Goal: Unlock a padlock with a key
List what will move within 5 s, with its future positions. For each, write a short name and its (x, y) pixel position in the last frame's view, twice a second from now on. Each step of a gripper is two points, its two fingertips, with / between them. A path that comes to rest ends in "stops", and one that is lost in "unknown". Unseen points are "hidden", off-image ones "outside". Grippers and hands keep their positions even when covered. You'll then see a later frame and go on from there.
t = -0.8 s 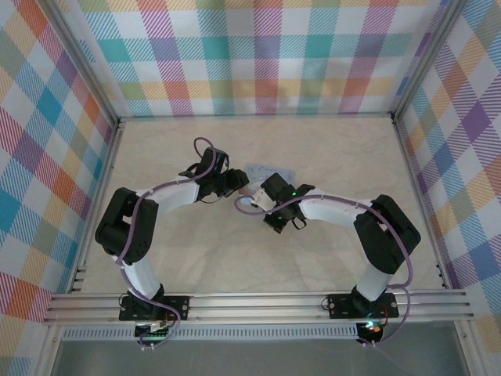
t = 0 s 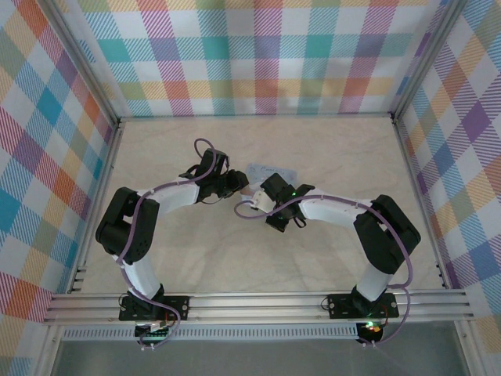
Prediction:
robot's left gripper: (241, 183)/(247, 180) (241, 182)/(247, 179) (241, 183)/(247, 180) (241, 183)/(247, 180) (241, 183)/(247, 180) (232, 182)/(242, 176) (219, 187)/(235, 177) (221, 196)/(241, 186) (225, 202)/(244, 194) (228, 204)/(247, 197) (227, 204)/(247, 197)
robot's right gripper: (275, 215)/(275, 215) (274, 214)/(274, 213) (274, 212)/(274, 212) (272, 210)/(272, 209) (270, 208)/(270, 208) (268, 205)/(268, 204) (269, 197)/(269, 197) (294, 188)/(294, 188) (336, 188)/(336, 188) (338, 197)/(338, 197) (335, 197)/(336, 196)

